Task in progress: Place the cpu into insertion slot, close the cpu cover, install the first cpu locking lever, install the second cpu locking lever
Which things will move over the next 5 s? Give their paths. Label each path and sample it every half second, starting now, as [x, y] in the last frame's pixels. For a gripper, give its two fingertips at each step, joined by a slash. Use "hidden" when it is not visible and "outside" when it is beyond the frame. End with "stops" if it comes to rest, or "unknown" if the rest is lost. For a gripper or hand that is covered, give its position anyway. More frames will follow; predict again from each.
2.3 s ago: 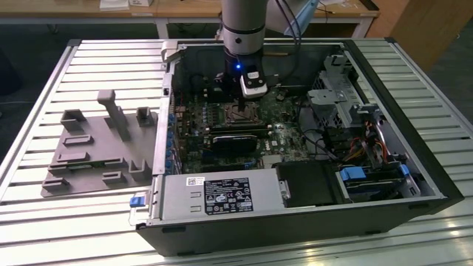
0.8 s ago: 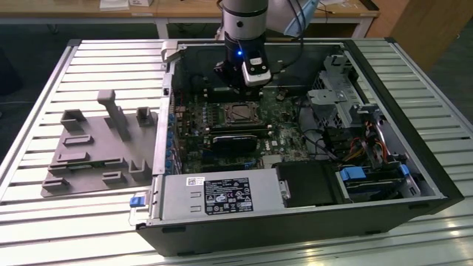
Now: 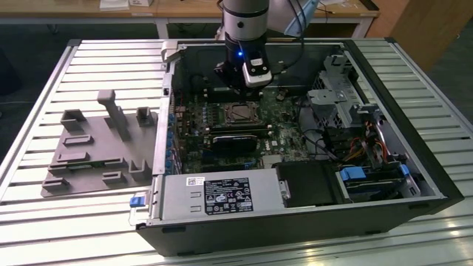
gripper: [243, 104]/[243, 104] [243, 105]/[243, 104] [243, 104]/[243, 104] [243, 104]/[243, 104] [243, 106]/[243, 105] [244, 107]/[243, 107] [244, 108]/[244, 108] [244, 110]/[244, 110] [244, 112]/[244, 112] [244, 115]/[244, 115] [244, 117]/[244, 117]

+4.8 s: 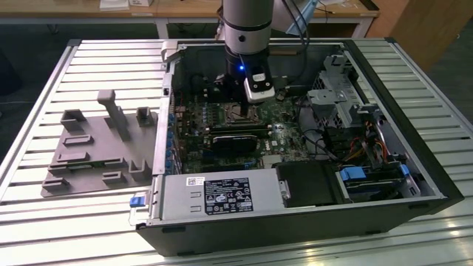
gripper: [244, 116]/[244, 116] [244, 117]/[244, 117] [243, 117]/[243, 117] [241, 117]/[241, 117] [240, 118]/[240, 118] [238, 120]/[238, 120] [236, 122]/[236, 122] [234, 123]/[234, 123] [233, 124]/[233, 124] stops

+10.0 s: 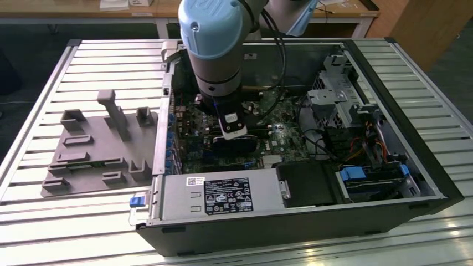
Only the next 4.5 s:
gripper: [226, 124]/[226, 124] [226, 124]/[226, 124] [226, 124]/[226, 124] [226, 123]/[226, 123] [226, 119]/[226, 119] [226, 115]/[226, 115] [227, 111]/[226, 111] [227, 109]/[227, 109] [229, 110]/[229, 110] [233, 111]/[232, 111]

